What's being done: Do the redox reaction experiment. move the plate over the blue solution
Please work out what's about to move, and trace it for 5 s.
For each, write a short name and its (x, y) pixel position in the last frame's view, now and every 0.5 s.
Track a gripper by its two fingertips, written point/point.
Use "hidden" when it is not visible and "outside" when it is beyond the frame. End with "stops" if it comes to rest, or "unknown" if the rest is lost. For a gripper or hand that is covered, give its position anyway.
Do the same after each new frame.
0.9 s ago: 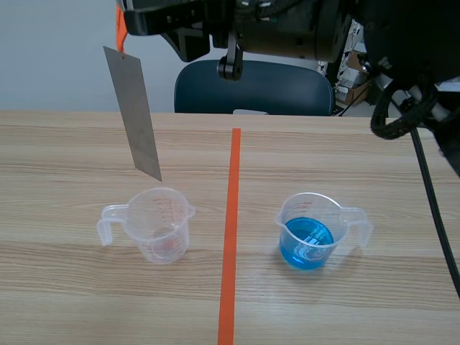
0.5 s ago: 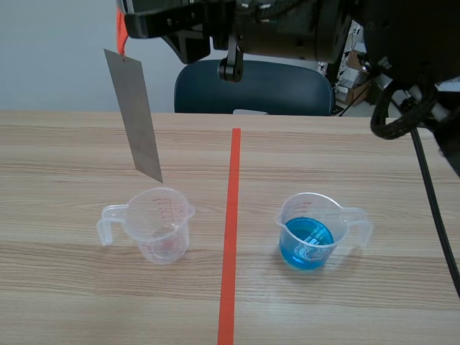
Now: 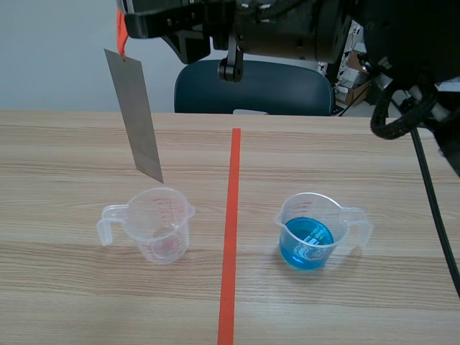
metal plate with orange loop: (137, 117) (163, 118) (189, 119) (222, 122) (266, 129) (309, 136) (335, 142) (333, 146) (332, 148) stops
robot's left gripper: outside outside outside outside outside outside/(23, 290) (55, 261)/(55, 261) (119, 229)/(119, 229) (170, 238)/(170, 238) (207, 224)/(207, 224) (234, 194)/(234, 194)
robot's right gripper: outside outside (170, 19)/(172, 18) (247, 7)/(248, 6) (310, 17)/(311, 16) (355, 10)/(356, 9) (361, 36)/(361, 35) stops

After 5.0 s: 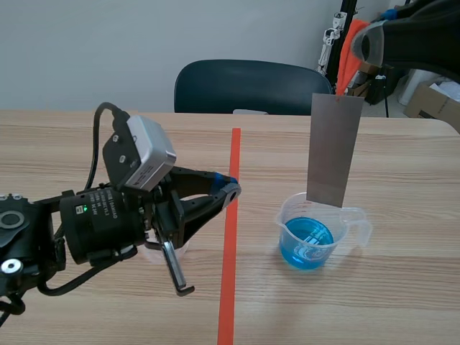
robot's left gripper: (234, 194)/(234, 194) (270, 201)/(270, 201) (269, 200)/(269, 200) (269, 201)/(269, 201) (272, 200)/(272, 200) stops

